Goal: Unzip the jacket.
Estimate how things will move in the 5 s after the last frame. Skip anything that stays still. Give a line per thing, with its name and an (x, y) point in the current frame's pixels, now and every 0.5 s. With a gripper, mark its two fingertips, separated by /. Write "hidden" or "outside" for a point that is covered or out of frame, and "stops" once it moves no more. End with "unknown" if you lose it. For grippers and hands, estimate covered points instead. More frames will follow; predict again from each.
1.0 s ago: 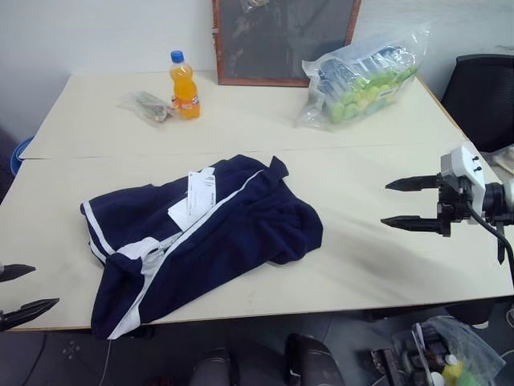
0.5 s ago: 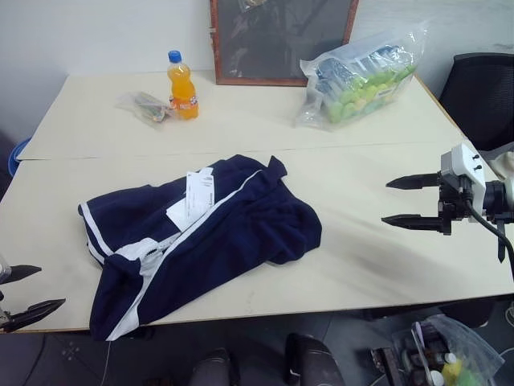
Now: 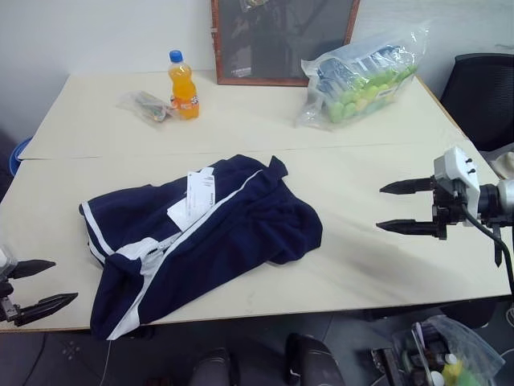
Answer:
navy jacket with white stripes: (201, 237) (201, 237) (201, 237) (237, 236) (282, 234) (301, 242) (302, 247) (307, 252) (302, 252) (302, 253) (298, 253)
white paper tags: (194, 201) (194, 201) (194, 201) (230, 203) (275, 205) (297, 210) (296, 213) (299, 216) (295, 214) (297, 216) (297, 219)
left gripper: (56, 263)/(79, 294) (141, 293)/(149, 344) (153, 287)/(157, 309) (183, 271)/(183, 285) (219, 249)/(215, 262) (226, 244)/(220, 266) (215, 257)/(208, 293) (219, 224)/(210, 269) (235, 214)/(228, 254) stops
right gripper: (379, 191)/(375, 225) (328, 220)/(331, 262) (291, 224)/(292, 265) (332, 241)/(333, 263) (386, 262)/(386, 272) (393, 277)/(394, 298) (379, 261)/(384, 304) (371, 196)/(365, 242) (354, 223)/(353, 249) (357, 258)/(357, 264) (360, 325)/(358, 341)

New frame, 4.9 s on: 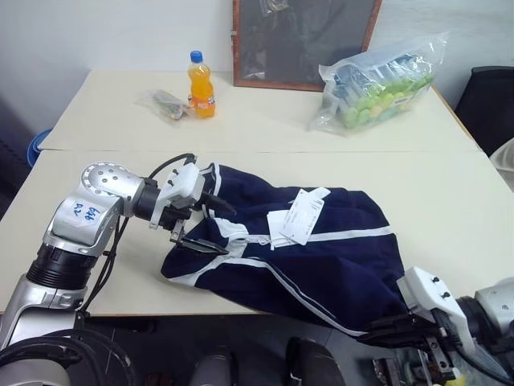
white paper tags: (296, 219) (297, 219) (297, 219) (293, 218) (282, 213) (278, 208) (281, 206) (284, 204) (306, 200) (359, 200) (459, 199)
left gripper: (237, 212)/(229, 253) (236, 214)/(229, 253) (245, 210)/(238, 248) (248, 213)/(241, 251) (249, 215)/(243, 253) (249, 214)/(243, 252) (249, 213)/(243, 250) (253, 211)/(248, 247) (244, 214)/(240, 251) (245, 209)/(243, 244) (245, 209)/(244, 244)
right gripper: (361, 331)/(357, 339) (360, 299)/(360, 353) (351, 200)/(357, 247) (309, 209)/(317, 243) (282, 202)/(283, 232) (275, 202)/(274, 229) (275, 203)/(274, 225) (276, 203)/(274, 216) (302, 199)/(299, 205) (355, 195)/(352, 202) (456, 193)/(454, 200)

